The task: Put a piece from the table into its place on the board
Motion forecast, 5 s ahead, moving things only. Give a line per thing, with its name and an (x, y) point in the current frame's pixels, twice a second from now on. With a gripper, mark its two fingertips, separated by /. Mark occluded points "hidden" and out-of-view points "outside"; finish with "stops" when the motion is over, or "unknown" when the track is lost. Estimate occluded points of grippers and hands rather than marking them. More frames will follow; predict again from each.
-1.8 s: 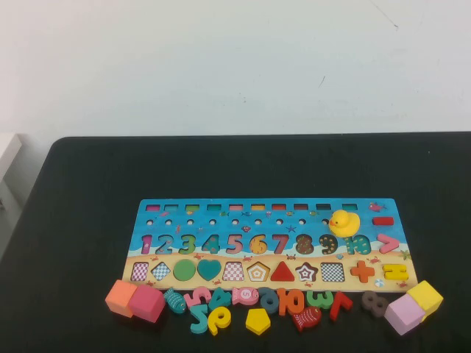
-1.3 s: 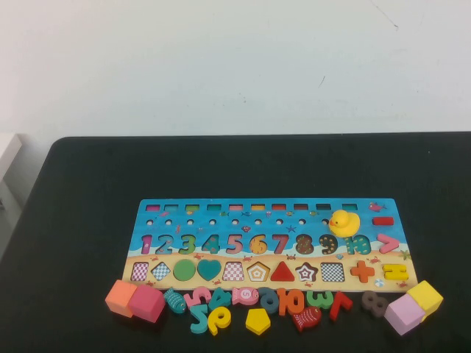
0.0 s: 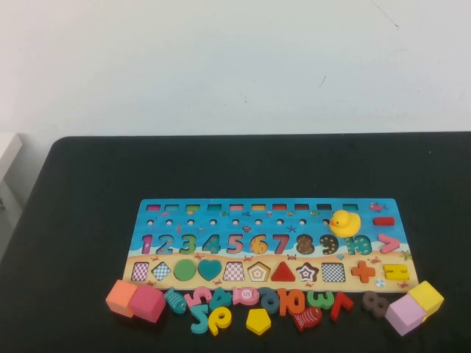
dark blue number piece: (269, 300) (269, 300) (269, 300) (269, 300) (269, 300) (269, 300) (269, 300) (269, 303) (270, 308) (271, 312) (275, 316)
robot's right gripper: outside outside (452, 263)/(452, 261) (327, 300)/(326, 299) (274, 341)/(272, 318) (232, 335)/(233, 303) (251, 329)/(255, 300) (246, 332)/(252, 303) (248, 333)/(255, 306) (254, 339)/(260, 316) (249, 339)/(258, 311)

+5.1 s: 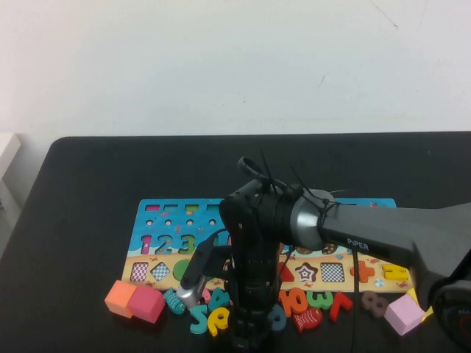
yellow pentagon piece: hidden (252, 327) (252, 328) (252, 328) (252, 328) (252, 329) (251, 329) hidden (266, 265) (262, 267) (258, 269)
robot's right gripper: (251, 342)/(259, 314) (247, 340)/(256, 313) (234, 327)/(243, 299) (237, 326)/(247, 297) (248, 333)/(259, 305) (238, 344)/(251, 312) (238, 347)/(252, 314) (244, 316)/(255, 294) (258, 269)/(271, 251) (250, 272)/(264, 256) (244, 273)/(259, 259)

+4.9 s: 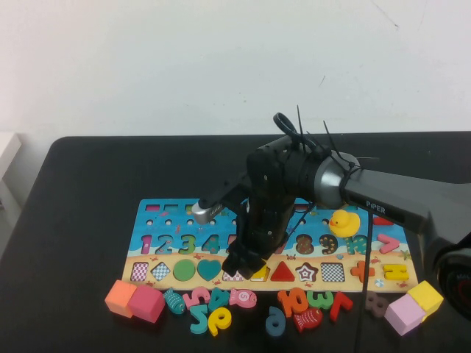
robot's right gripper: (245, 273)/(259, 258) (248, 273)/(264, 259) (245, 278)/(265, 260) (242, 271)/(265, 251) (269, 199)/(270, 198) (353, 219)/(354, 217) (455, 296)/(456, 294) outside outside outside outside

